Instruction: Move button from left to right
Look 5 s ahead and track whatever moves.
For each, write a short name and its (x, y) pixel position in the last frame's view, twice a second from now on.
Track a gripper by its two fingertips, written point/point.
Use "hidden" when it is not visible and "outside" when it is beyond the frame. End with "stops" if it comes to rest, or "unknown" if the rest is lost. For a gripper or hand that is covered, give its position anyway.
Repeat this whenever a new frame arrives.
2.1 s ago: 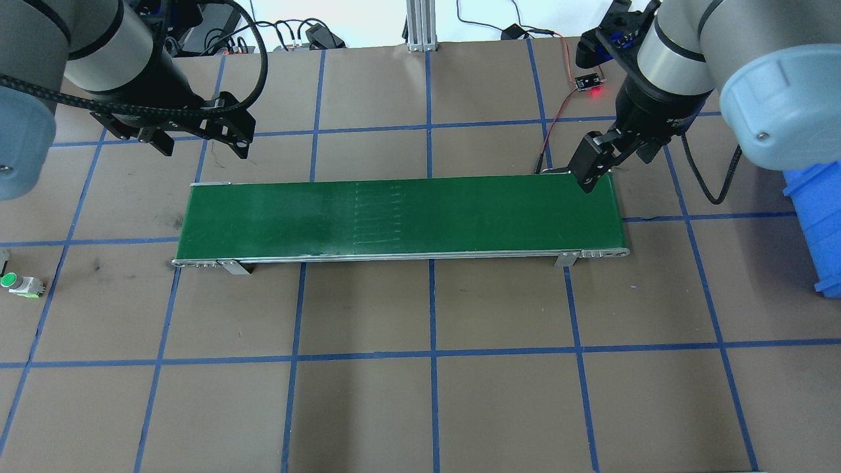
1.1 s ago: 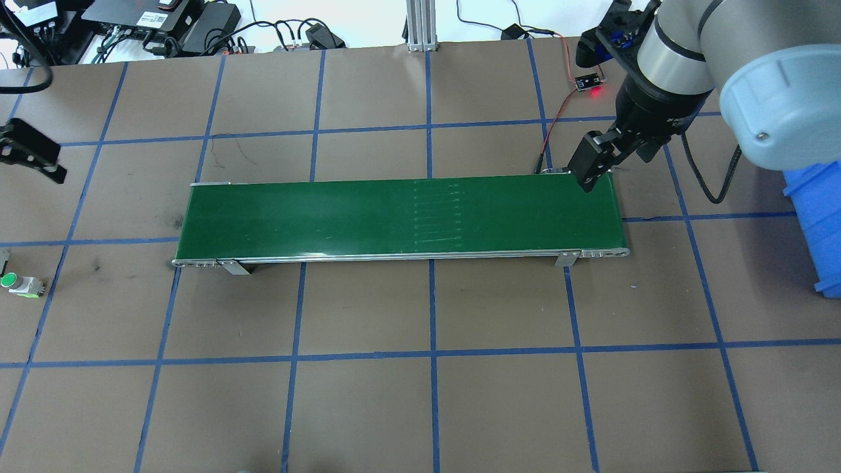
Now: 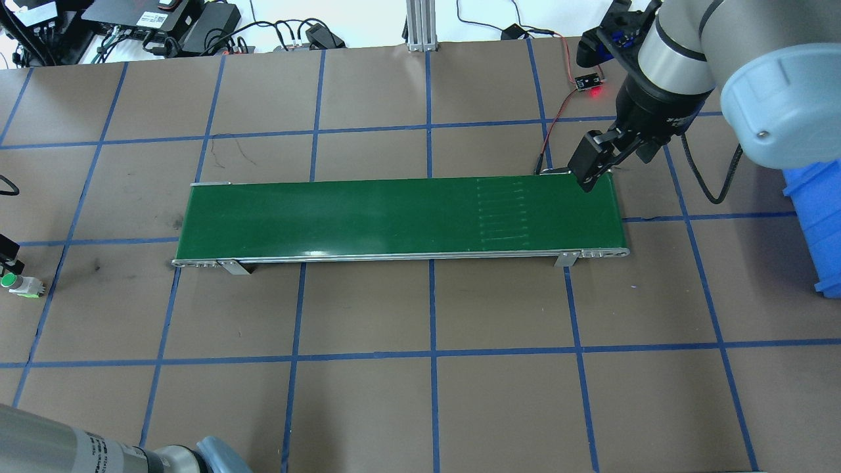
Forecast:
green push button with white body: (22, 284) (22, 284) (22, 284) (21, 284) (11, 283) (19, 250) (74, 211) (157, 190) (189, 185) (197, 191) (214, 203)
left gripper: (0, 276)/(18, 272) (0, 284)/(31, 279) (5, 289)/(45, 285) (13, 292)/(42, 290) (0, 296)/(18, 296) (8, 265)/(26, 264) (59, 226)/(87, 224) (149, 204)/(175, 199) (180, 196)/(205, 192) (185, 202)/(211, 197) (187, 218)/(222, 212)

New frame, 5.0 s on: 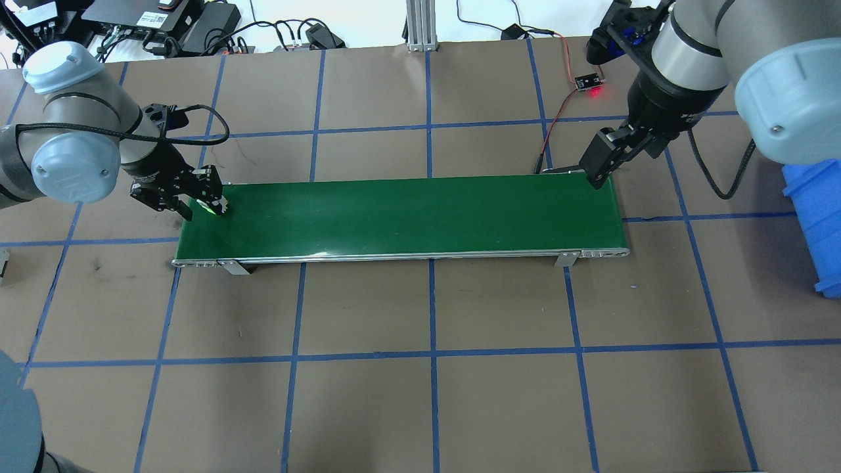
green push button with white body: (212, 204) (234, 201) (269, 198) (300, 198) (329, 197) (361, 196) (391, 196) (414, 195) (448, 194) (485, 193) (515, 191)
left gripper: (188, 217)/(221, 212) (173, 226)/(228, 214) (138, 244)/(206, 230) (137, 234)/(207, 224) (159, 224)/(227, 215) (168, 218)/(235, 210) (173, 214)/(239, 208) (179, 212)/(244, 208) (176, 204)/(242, 200) stops
right gripper: (597, 188)/(657, 158) (597, 187)/(657, 157) (593, 174)/(654, 147) (574, 157)/(637, 143) (556, 150)/(617, 148) (545, 157)/(607, 164) (530, 158)/(591, 170) (520, 159)/(580, 173) (501, 157)/(559, 173) (489, 160)/(544, 178) (500, 171)/(554, 186)

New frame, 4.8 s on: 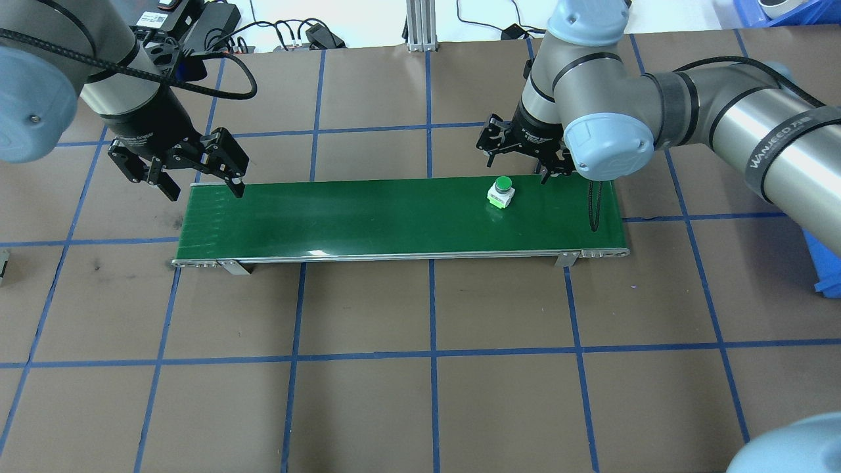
green push button with white body: (501, 192) (542, 190) (570, 189) (593, 179) (662, 151) (778, 120) hidden hidden hidden hidden hidden
right gripper: (489, 166)/(543, 183) (522, 183)/(575, 192) (546, 189)/(590, 196) (578, 179)/(609, 181) (644, 152)/(677, 149) (755, 124)/(793, 119) outside outside outside outside outside

